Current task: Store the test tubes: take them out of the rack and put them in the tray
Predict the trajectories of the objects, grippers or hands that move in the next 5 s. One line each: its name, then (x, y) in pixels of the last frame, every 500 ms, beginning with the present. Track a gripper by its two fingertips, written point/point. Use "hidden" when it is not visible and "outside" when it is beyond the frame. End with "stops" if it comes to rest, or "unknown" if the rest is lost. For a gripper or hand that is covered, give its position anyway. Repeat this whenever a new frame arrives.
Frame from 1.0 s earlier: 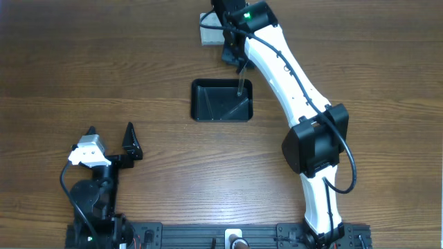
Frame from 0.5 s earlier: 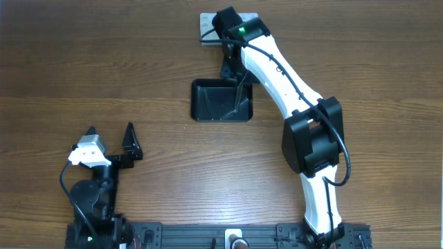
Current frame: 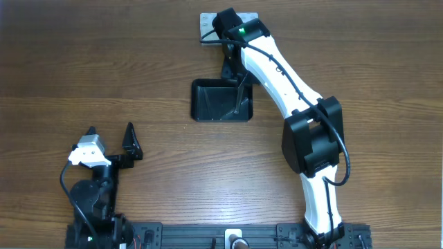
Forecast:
clear test tube: (239, 98) (240, 101) (239, 102) (243, 102) (247, 103) stops
right gripper: (235, 87)/(239, 87) (235, 91)/(239, 91) (234, 93)/(239, 92) (228, 89)/(237, 91) (219, 79)/(238, 83) (234, 73)/(259, 79) (288, 100)/(319, 119) (296, 112)/(328, 123) (293, 120)/(325, 118) (295, 125)/(330, 117) (306, 126)/(347, 123)

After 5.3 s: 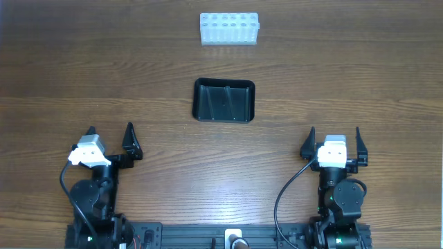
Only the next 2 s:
right gripper: (313, 127)/(357, 127) (307, 126)/(349, 127) stops

